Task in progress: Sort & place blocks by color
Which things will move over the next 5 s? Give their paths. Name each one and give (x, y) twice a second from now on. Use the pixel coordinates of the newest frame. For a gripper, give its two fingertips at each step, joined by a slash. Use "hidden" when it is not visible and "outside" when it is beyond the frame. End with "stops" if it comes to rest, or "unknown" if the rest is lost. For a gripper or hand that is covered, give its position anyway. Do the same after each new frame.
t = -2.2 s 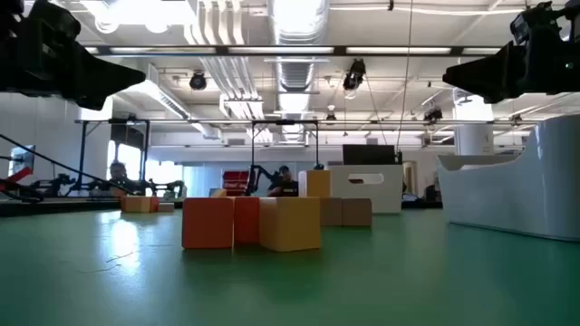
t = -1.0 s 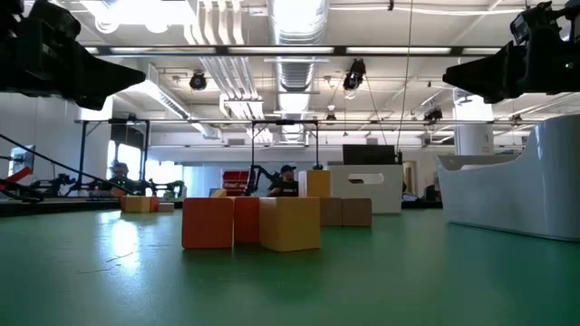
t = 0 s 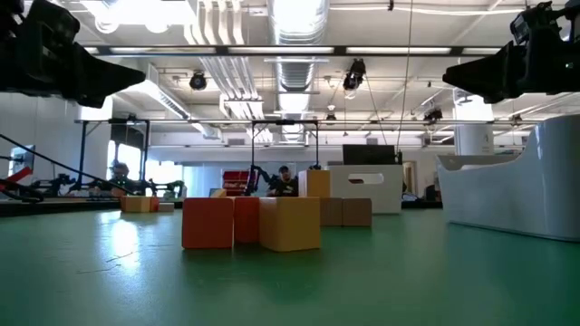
robot's left gripper: (145, 86)/(145, 86) (144, 38)/(143, 37) (157, 56)/(157, 56) (196, 40)/(196, 39) (249, 43)/(249, 43) (257, 60)/(257, 60) (247, 72)/(248, 72) (210, 136)/(211, 136) (200, 173)/(215, 178) (209, 186)/(226, 194) (207, 195)/(222, 205)
robot's right gripper: (449, 82)/(446, 85) (449, 77)/(446, 89) (452, 43)/(448, 57) (461, 15)/(456, 29) (461, 16)/(455, 29) (461, 14)/(456, 27) (465, 0)/(461, 13) (464, 3)/(460, 15) (463, 5)/(459, 17) (461, 11)/(456, 22) (460, 12)/(456, 23)

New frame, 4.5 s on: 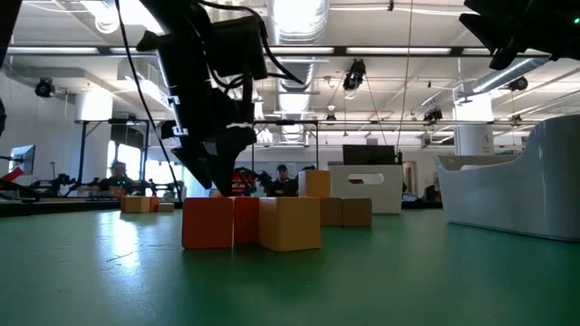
robot's left gripper: (208, 188)/(225, 196) (207, 195)/(222, 205) (212, 198)/(218, 202) (224, 166)/(226, 168) (209, 170)/(200, 173) (234, 188)/(216, 198) (234, 209)/(219, 215) (238, 196)/(238, 196) (233, 170)/(232, 172) (188, 182)/(212, 178) (205, 192)/(234, 185)
robot's right gripper: (461, 11)/(456, 22) (460, 12)/(456, 23) (460, 12)/(456, 23) (460, 12)/(456, 24) (460, 13)/(456, 25) (457, 18)/(454, 29) (456, 23)/(452, 34) stops

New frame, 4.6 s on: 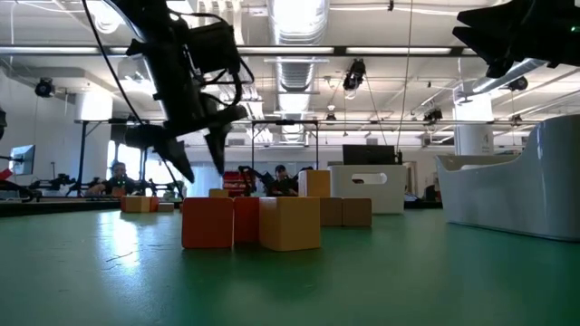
small yellow block: (218, 199) (219, 196) (220, 193) (220, 190) (300, 93) (329, 62) (353, 109) (368, 137) hidden hidden hidden
robot's left gripper: (197, 180)/(223, 174) (205, 196)/(234, 190) (205, 208)/(226, 205) (220, 198)/(234, 196) (301, 96)/(311, 92) (331, 65)/(340, 60) (371, 111)/(381, 108) (362, 142)/(373, 140) (352, 145)/(372, 142) (271, 134)/(284, 137) (196, 177)/(210, 181)
robot's right gripper: (455, 26)/(451, 37) (455, 26)/(452, 35) (455, 23)/(452, 32) (454, 26)/(452, 34) (461, 14)/(457, 24) outside/(467, 4) outside outside outside/(468, 2) outside/(464, 9) outside/(463, 11)

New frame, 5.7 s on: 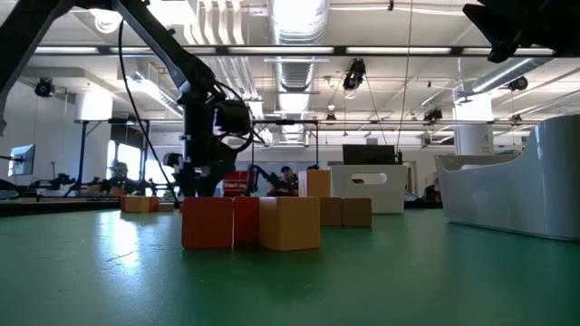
red-orange block: (190, 207) hidden hidden hidden (2, 9) hidden hidden hidden hidden hidden hidden
robot's left gripper: (191, 205)/(203, 209) (194, 208)/(202, 211) (207, 188)/(212, 190) (204, 114)/(207, 110) outside outside outside (111, 42)/(78, 32) (229, 29)/(225, 34) (227, 40)/(227, 41) (224, 43)/(224, 44)
robot's right gripper: (470, 2)/(462, 13) (469, 2)/(462, 14) (470, 2)/(462, 14) (470, 2)/(462, 14) (470, 1)/(462, 14) (470, 1)/(462, 14) (470, 2)/(461, 14) outside/(451, 13) (416, 17)/(412, 30) (352, 30)/(353, 41) (311, 71)/(312, 77)

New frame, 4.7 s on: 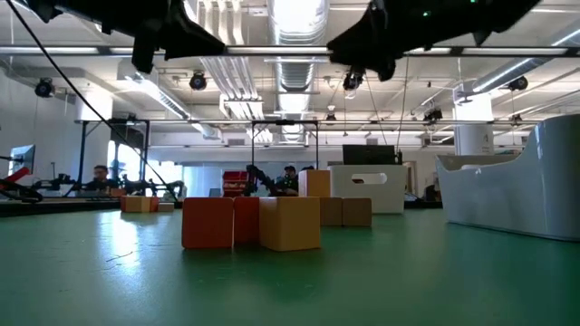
tall yellow block: (314, 193) (314, 193) (314, 193) (313, 192) (310, 190) (307, 187) (308, 140) (343, 150) hidden hidden hidden
robot's right gripper: (329, 45)/(332, 55) (315, 88)/(316, 92) (319, 131)/(319, 134) (316, 170)/(311, 171) (311, 185)/(306, 184) (304, 185)/(302, 184) (306, 127)/(306, 126) (353, 163)/(357, 163) (340, 174)/(348, 175) (337, 153)/(344, 155) (320, 116)/(324, 120)

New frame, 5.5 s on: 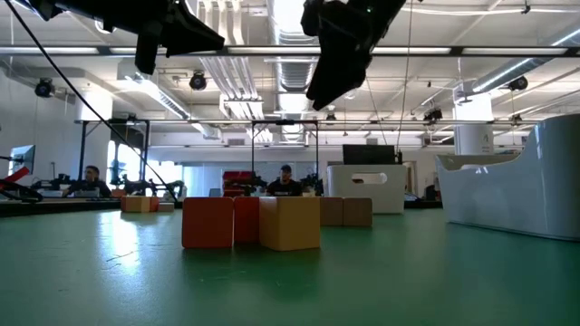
brown block: (329, 212) (329, 212) (329, 212) (329, 212) (329, 212) (327, 189) (376, 127) (470, 110) hidden hidden hidden
robot's right gripper: (311, 98)/(316, 107) (320, 139)/(320, 142) (329, 177)/(329, 177) (324, 196)/(324, 194) (327, 222)/(325, 215) (320, 207)/(320, 204) (358, 126)/(375, 136) (446, 107)/(485, 114) (500, 166)/(544, 165) (479, 156)/(522, 158) (341, 85)/(357, 92)

